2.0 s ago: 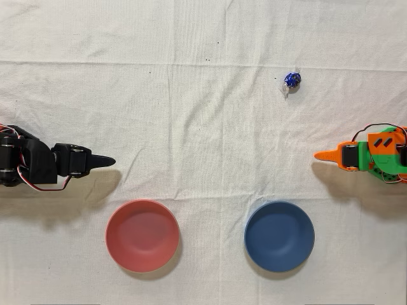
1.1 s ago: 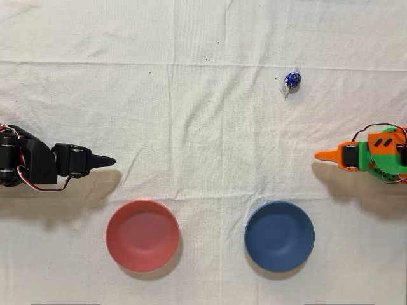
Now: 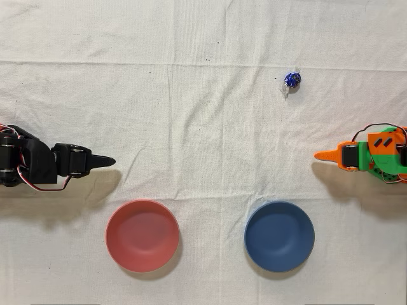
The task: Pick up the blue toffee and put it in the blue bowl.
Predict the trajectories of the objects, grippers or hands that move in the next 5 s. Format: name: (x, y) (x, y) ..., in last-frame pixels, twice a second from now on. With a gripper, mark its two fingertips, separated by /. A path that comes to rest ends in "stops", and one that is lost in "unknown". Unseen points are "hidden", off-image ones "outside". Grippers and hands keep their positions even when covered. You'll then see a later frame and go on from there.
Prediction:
gripper: (315, 156)/(315, 156) (315, 156)/(315, 156) (314, 154)/(314, 154) (311, 142)/(311, 142) (308, 93)/(307, 93) (311, 83)/(310, 82) (309, 79)/(300, 70) (310, 81)/(293, 63) (301, 85)/(284, 69) (295, 88)/(280, 76) (294, 87)/(284, 79)

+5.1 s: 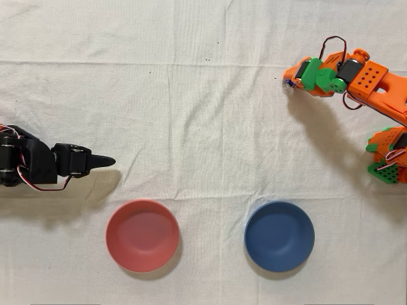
blue wrapped toffee: (291, 81) (291, 79) (297, 86) (296, 154) (297, 208) (281, 217) (269, 229) (258, 236) stops
gripper: (295, 86)/(286, 79) (295, 84)/(287, 78) (301, 88)/(292, 84) (295, 162)/(287, 166) (298, 211)/(292, 219) (282, 216)/(276, 224) (281, 234)/(275, 242) (279, 231)/(264, 251) (288, 225)/(283, 231) (297, 166)/(297, 166) (310, 152)/(310, 152)

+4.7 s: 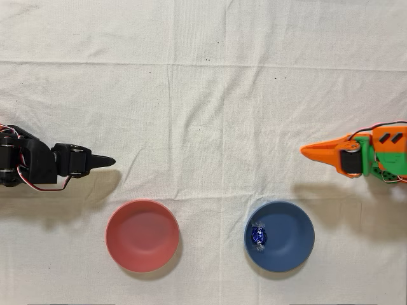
gripper: (300, 152)/(300, 152) (312, 152)/(312, 152) (305, 147)/(305, 147) (315, 149)/(315, 149) stops

